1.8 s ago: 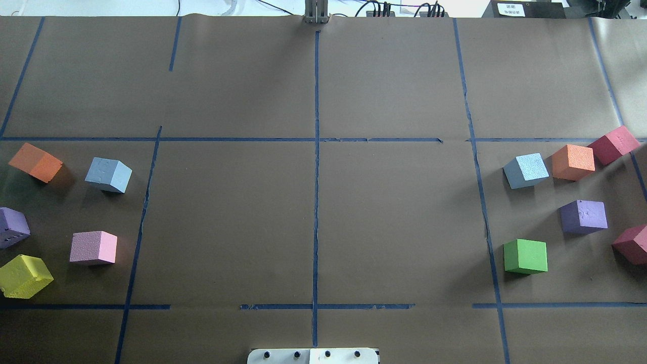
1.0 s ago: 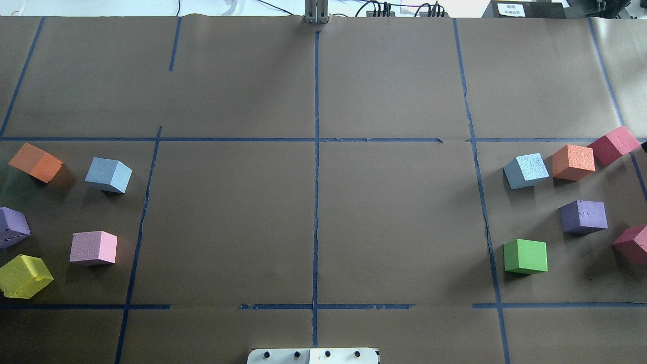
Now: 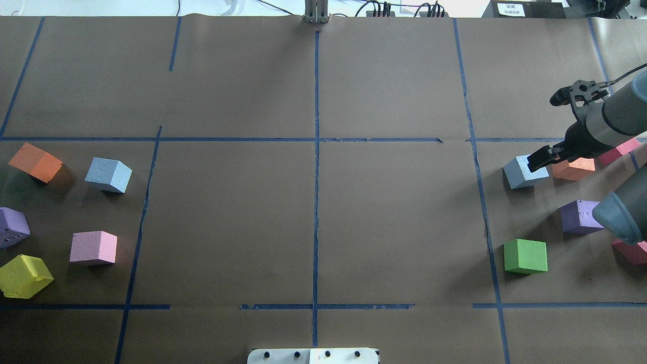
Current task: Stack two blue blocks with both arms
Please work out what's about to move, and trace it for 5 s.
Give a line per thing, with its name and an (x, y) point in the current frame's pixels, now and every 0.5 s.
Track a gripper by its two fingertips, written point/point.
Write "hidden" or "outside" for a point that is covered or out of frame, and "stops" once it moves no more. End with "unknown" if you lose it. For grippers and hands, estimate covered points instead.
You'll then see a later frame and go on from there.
light blue block: (526, 171) (526, 171) (526, 171) (524, 171) (474, 160) (387, 153) (324, 160) (315, 170) stops
robot's right gripper: (530, 168)/(565, 159) (524, 176)/(558, 166) (517, 176)/(551, 167) (509, 179)/(537, 170) (478, 165)/(499, 161) (362, 152)/(385, 153) (312, 162)/(335, 164) (297, 171)/(328, 173) (300, 140)/(339, 144) (423, 82)/(462, 81) (621, 106)/outside

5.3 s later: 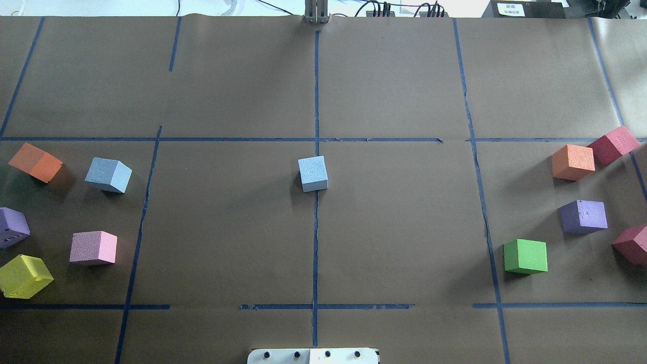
light blue block: (108, 175) (108, 175) (108, 175) (108, 175) (115, 172) (126, 167) (206, 146) (307, 153) (314, 163) stops
robot's left gripper: outside (17, 159)/(54, 166) (65, 158)/(101, 165) (88, 172)/(123, 179) (102, 177)/(135, 184) (123, 169)/(145, 174) (201, 148)/(226, 148) (293, 159)/(318, 155) (303, 172)/(327, 168) (301, 172)/(327, 170) (288, 156)/(328, 151)

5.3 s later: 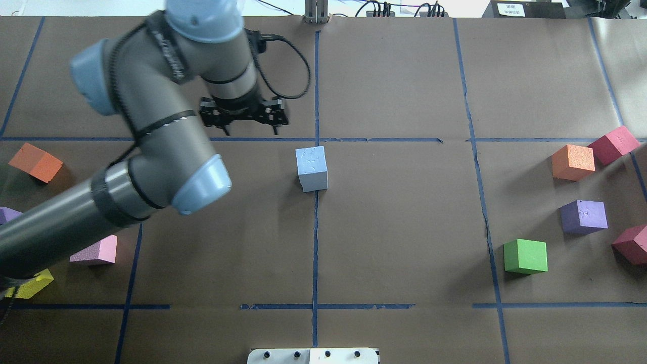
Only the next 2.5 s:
robot's left gripper: (236, 133)/(279, 132) (65, 94)/(109, 105) outside outside outside outside

